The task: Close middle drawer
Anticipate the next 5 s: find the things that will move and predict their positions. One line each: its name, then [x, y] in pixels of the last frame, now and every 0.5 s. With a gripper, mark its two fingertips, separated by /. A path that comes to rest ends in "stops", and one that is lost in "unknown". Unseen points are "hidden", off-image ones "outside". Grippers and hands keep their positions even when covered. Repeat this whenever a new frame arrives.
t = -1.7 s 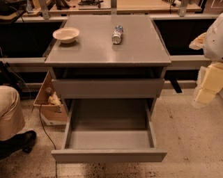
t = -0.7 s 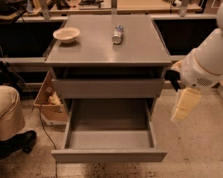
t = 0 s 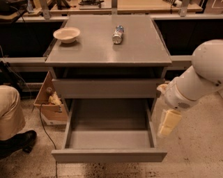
grey drawer: [109, 131] [109, 131] [109, 131] [109, 131] [109, 131] [109, 131] [109, 131] [109, 130] [109, 130] [109, 123] [109, 120]
robot gripper: [158, 88]/[161, 136] [153, 95]/[157, 142] [149, 103]/[152, 148] [145, 112]/[145, 154] [140, 120]/[138, 158] [135, 124]/[130, 159] [130, 124]/[125, 158] [126, 127]/[121, 157] [122, 131]/[119, 154] [118, 132]/[117, 143] [118, 130]/[116, 137]

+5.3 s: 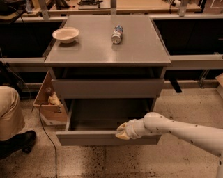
robot gripper: [117, 129]/[116, 136] [118, 125]/[117, 136] [123, 114]/[119, 140] [126, 110]/[121, 142] [126, 119]/[123, 139] [126, 131]/[125, 137] [123, 139]/[123, 140] [123, 140]/[123, 141] [124, 143]/[124, 144] [125, 142]/[125, 143] [126, 140]/[126, 142]

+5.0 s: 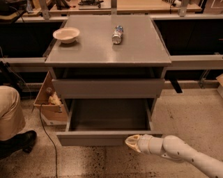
grey drawer: [109, 120] [109, 119] [109, 117] [109, 115] [109, 112] [109, 110] [109, 107] stops
robot gripper: [126, 140]/[126, 142] [124, 138]/[124, 139] [121, 135]/[121, 136] [117, 131]/[117, 132] [113, 126]/[113, 127] [110, 121]/[110, 122] [107, 116]/[107, 118] [107, 116]/[107, 117] [111, 121]/[111, 122] [116, 127]/[116, 128] [127, 128]/[126, 130]

